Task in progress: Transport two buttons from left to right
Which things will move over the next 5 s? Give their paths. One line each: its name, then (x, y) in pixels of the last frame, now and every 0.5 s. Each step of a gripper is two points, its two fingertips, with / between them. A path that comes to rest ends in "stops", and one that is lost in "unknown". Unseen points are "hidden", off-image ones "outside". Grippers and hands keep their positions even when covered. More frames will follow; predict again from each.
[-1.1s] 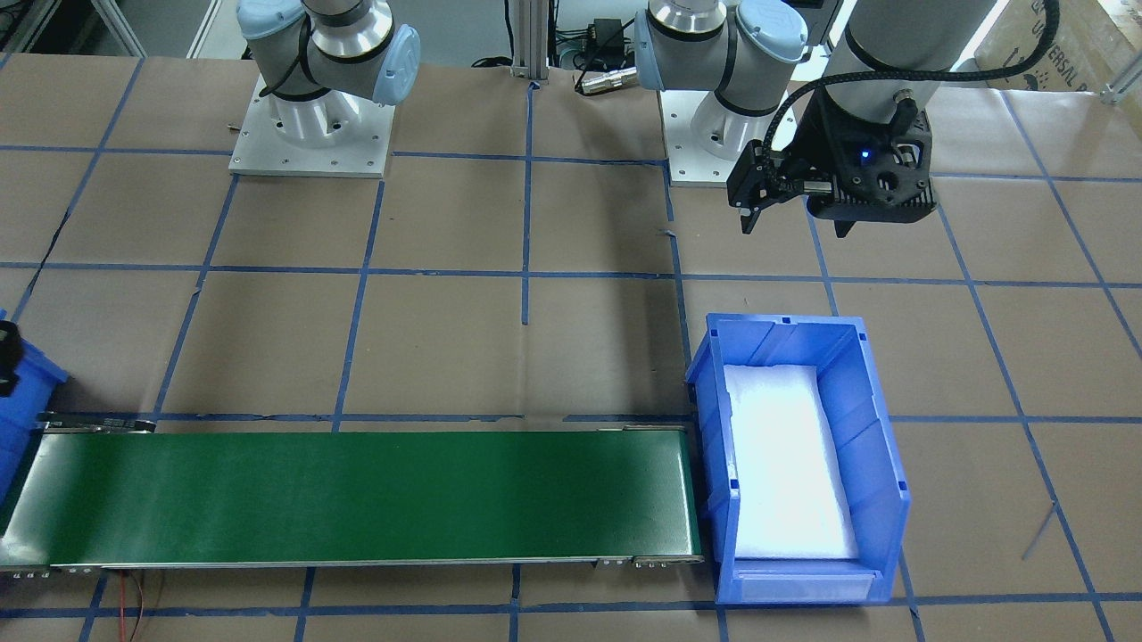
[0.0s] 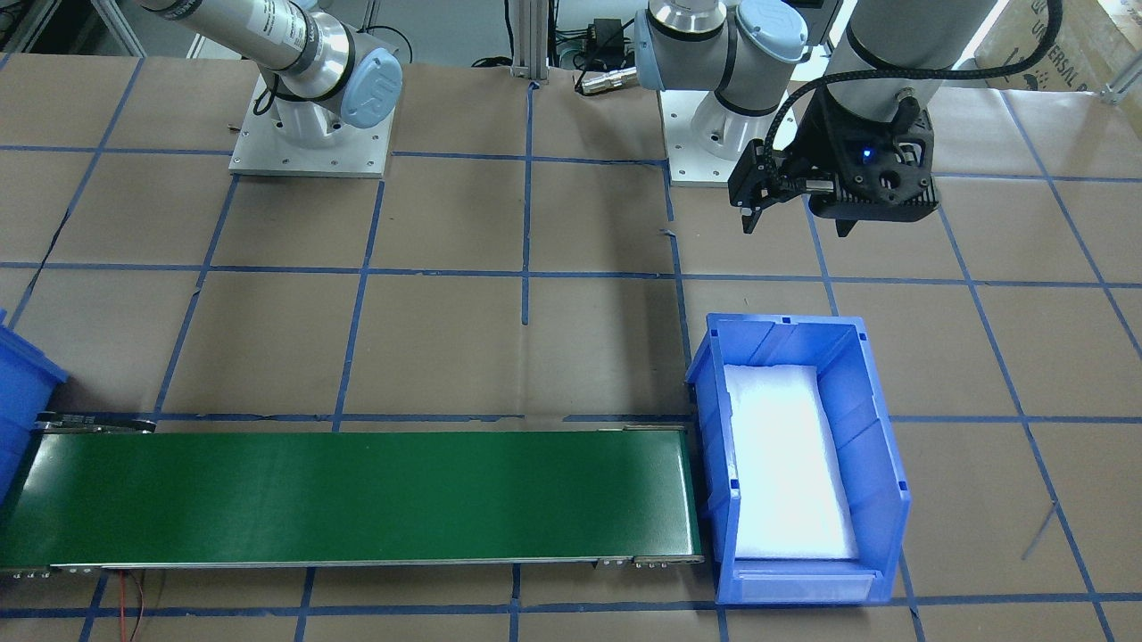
robot's right gripper: outside outside outside outside outside outside (97, 348)/outside (219, 339)/(123, 323) (259, 337)/(164, 321) stops

